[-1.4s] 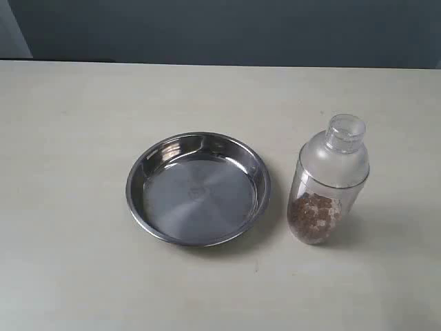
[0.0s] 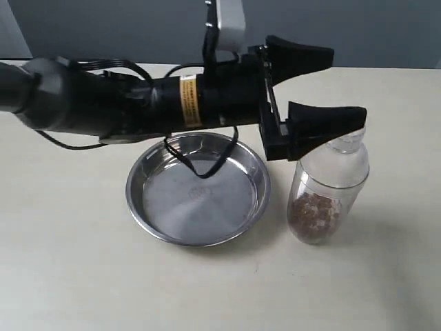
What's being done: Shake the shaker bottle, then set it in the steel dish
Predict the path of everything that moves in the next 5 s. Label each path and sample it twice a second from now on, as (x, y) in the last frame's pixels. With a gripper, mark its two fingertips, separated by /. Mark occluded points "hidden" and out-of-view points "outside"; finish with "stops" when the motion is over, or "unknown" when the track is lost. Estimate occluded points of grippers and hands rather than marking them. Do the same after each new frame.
clear plastic shaker bottle: (328, 181) (333, 176) (338, 171) (340, 166) (337, 156) (337, 140) (342, 87) (314, 23) (249, 72) (213, 104) (201, 94)
robot's left gripper: (343, 57)/(373, 114) (344, 124)/(369, 170) (353, 151)/(378, 198) (342, 166)/(370, 207) (337, 166)/(362, 198) (336, 166)/(363, 195) (349, 79)/(383, 119) (277, 45)/(316, 90) (208, 44)/(255, 70) (201, 119)/(241, 144) (169, 114)/(212, 136)

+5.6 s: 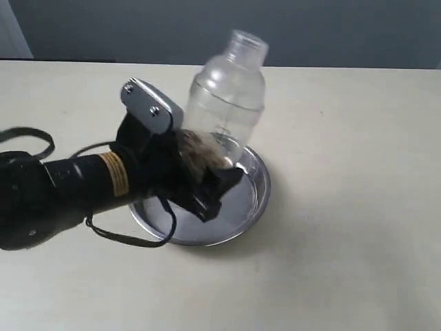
clear plastic shaker bottle: (221, 116) (220, 127) (220, 120) (215, 97) (216, 107) (217, 117) (216, 124) (213, 116) (208, 70) (203, 24) (209, 114)
robot's left gripper: (197, 133)/(238, 165) (182, 134)/(225, 156) (188, 100)/(235, 126) (195, 91)/(242, 115) (196, 112)/(241, 135) (180, 126)/(224, 148) (203, 144)/(242, 177) (198, 141)/(239, 170) (200, 104)/(243, 134) (198, 52)/(248, 80) (200, 127)/(241, 155)

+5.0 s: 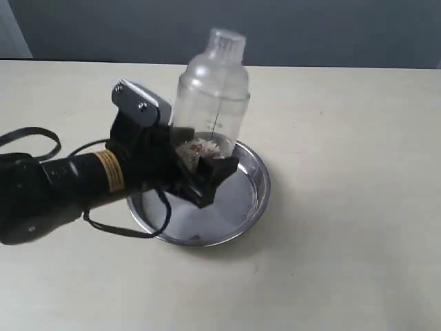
clear plastic shaker bottle: (209, 114) (214, 90) (205, 85) (210, 97) (214, 100) (211, 110) (190, 111) (192, 115) (191, 110) (227, 143) (225, 140)
robot's left gripper: (200, 127)/(241, 155) (202, 100)/(245, 131) (196, 95)/(240, 127) (197, 107)/(240, 138) (202, 111)/(244, 142) (178, 146)/(219, 168) (183, 134)/(224, 162) (177, 133)/(221, 155) (178, 133)/(222, 154) (203, 146)/(241, 184) (204, 148)/(242, 185)

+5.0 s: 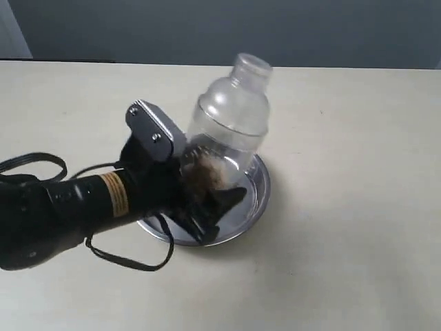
clear plastic shaker bottle: (225, 140) (221, 124) (216, 108) (210, 105) (202, 122) (197, 134) (209, 124) (213, 126) stops
robot's left gripper: (204, 148)/(242, 185) (200, 147)/(237, 182) (213, 119)/(253, 156) (198, 123)/(239, 151) (187, 145)/(227, 161) (186, 150)/(226, 165) (199, 136)/(239, 151) (202, 132)/(242, 149) (203, 138)/(242, 154) (202, 139)/(241, 153) (205, 140)/(244, 156)

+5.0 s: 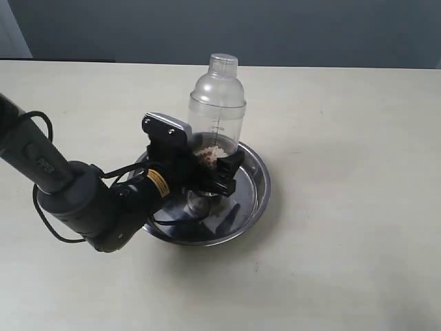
clear plastic shaker bottle: (216, 126) (220, 129) (221, 128) (212, 131) (201, 140) (194, 137) stops
robot's left gripper: (205, 140)/(244, 156) (208, 140)/(246, 158) (209, 140)/(246, 161) (205, 148)/(239, 174) (202, 152)/(234, 183) (189, 140)/(218, 170) (194, 125)/(221, 161) (194, 80)/(224, 122) (170, 7)/(194, 40) outside outside

